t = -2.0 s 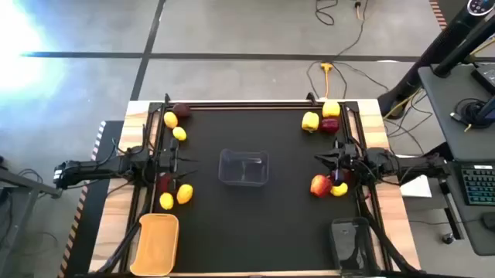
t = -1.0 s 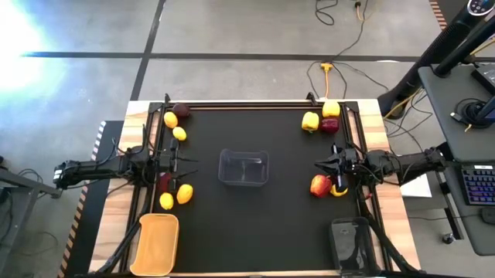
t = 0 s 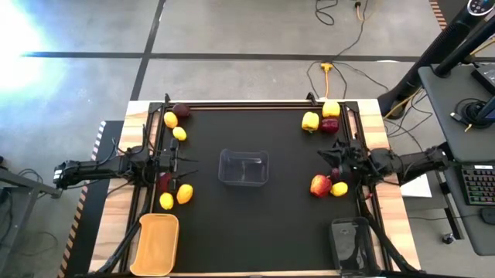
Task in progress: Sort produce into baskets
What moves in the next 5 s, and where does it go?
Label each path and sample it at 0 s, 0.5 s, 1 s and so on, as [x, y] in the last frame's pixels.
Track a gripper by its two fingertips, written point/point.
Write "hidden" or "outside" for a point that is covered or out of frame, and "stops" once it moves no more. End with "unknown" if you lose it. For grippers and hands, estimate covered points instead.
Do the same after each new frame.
yellow bell pepper: [310, 121] [310, 121] [310, 121] [310, 121] [310, 121] [309, 121] [308, 122] [302, 124] [293, 155] [321, 216] [346, 228]
right gripper: [317, 150]/[317, 153] [309, 142]/[310, 151] [300, 134]/[303, 148] [299, 116]/[319, 120] [302, 114]/[323, 115] [300, 120]/[320, 120] [299, 122]/[317, 122] [293, 124]/[311, 125] [287, 149]/[300, 160] [318, 209]/[324, 225] [342, 222]/[353, 234]

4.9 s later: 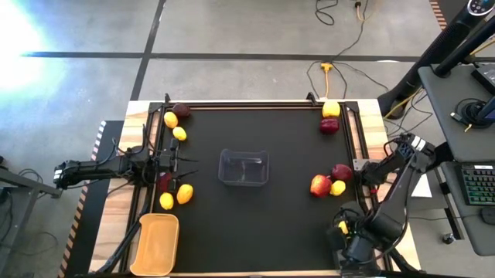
yellow bell pepper: [331, 109] [331, 109] [331, 109] [331, 109] hidden hidden [331, 109] [331, 109] [331, 109] [329, 111] [316, 115]
right gripper: [342, 222]/[353, 234] [340, 222]/[354, 234] [339, 222]/[355, 234] [335, 211]/[353, 223] [320, 154]/[336, 167] [314, 114]/[332, 120] [319, 105]/[341, 102] [320, 107]/[342, 103] [321, 107]/[341, 105] [319, 109]/[338, 108] [307, 114]/[326, 113]

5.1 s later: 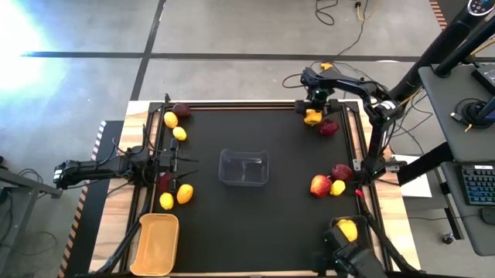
yellow bell pepper: [346, 231] [346, 231] [346, 231] [346, 231] hidden [346, 230] [343, 227] [338, 219] [335, 215] stops
yellow bell pepper: [312, 116] [302, 117] [275, 139] [299, 210] [323, 232] hidden [351, 253] [349, 249] [346, 240] stops
dark transparent container: [353, 244] [353, 244] [353, 244] [353, 244] [353, 244] [353, 244] [352, 242] [349, 234] [346, 229] stops
right gripper: [304, 115]/[323, 114] [293, 117]/[312, 117] [271, 131]/[282, 147] [298, 201]/[302, 219] [329, 228]/[327, 246] [345, 239]/[339, 257] [354, 244]/[346, 261] [353, 240]/[345, 258] [351, 230]/[341, 251] [344, 213]/[336, 236] [312, 171]/[316, 196]

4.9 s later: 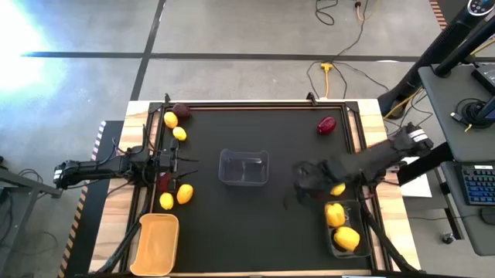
red-yellow apple: hidden [321, 185] [319, 185] hidden hidden hidden hidden [258, 164] [263, 159] stops
clear plastic container: [244, 168] [244, 168] [244, 168] [244, 168] [244, 168] [244, 166] [244, 165] [249, 165] [254, 163] stops
right gripper: [311, 171]/[314, 196] [316, 171]/[322, 195] [316, 175]/[322, 194] [299, 164]/[304, 183] [283, 153]/[287, 172] [260, 154]/[264, 173] [248, 156]/[252, 175] [255, 152]/[258, 173] [266, 138]/[271, 158] [286, 124]/[295, 141] [310, 120]/[323, 133]

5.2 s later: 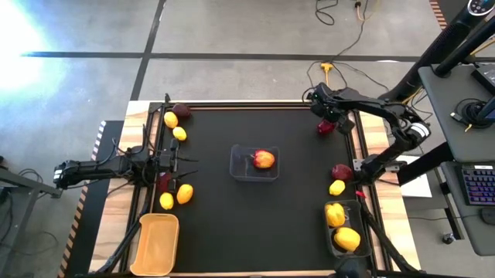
dark red apple: [326, 125] [314, 120] [303, 117] hidden [245, 157] [244, 158] hidden [243, 158] stops
yellow lemon: [337, 188] [337, 188] [337, 188] [337, 188] [337, 188] [337, 188] [337, 188] [337, 188] [337, 188] [336, 189] [331, 195]
right gripper: [319, 118]/[335, 130] [307, 115]/[322, 126] [279, 122]/[289, 136] [250, 143]/[254, 160] [245, 148]/[247, 166] [248, 145]/[251, 165] [268, 146]/[273, 167] [301, 157]/[307, 179] [327, 162]/[334, 184] [336, 163]/[342, 184] [336, 162]/[340, 183]

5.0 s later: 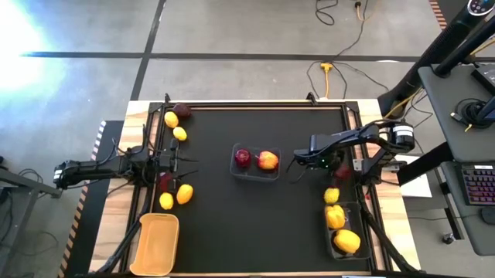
dark red round fruit: [340, 172] [343, 174] [346, 176] [345, 178] [344, 178] [344, 179] [337, 176] [325, 171] hidden hidden hidden
yellow lemon: [331, 195] [319, 198] [311, 199] stops
right gripper: [336, 162]/[340, 183] [341, 164]/[339, 184] [345, 166]/[338, 184] [347, 168]/[336, 183] [348, 168]/[334, 180] [350, 170]/[335, 181] [342, 168]/[329, 178] [311, 157]/[304, 171] [276, 152]/[277, 170] [261, 159]/[263, 177] [258, 160]/[261, 178]

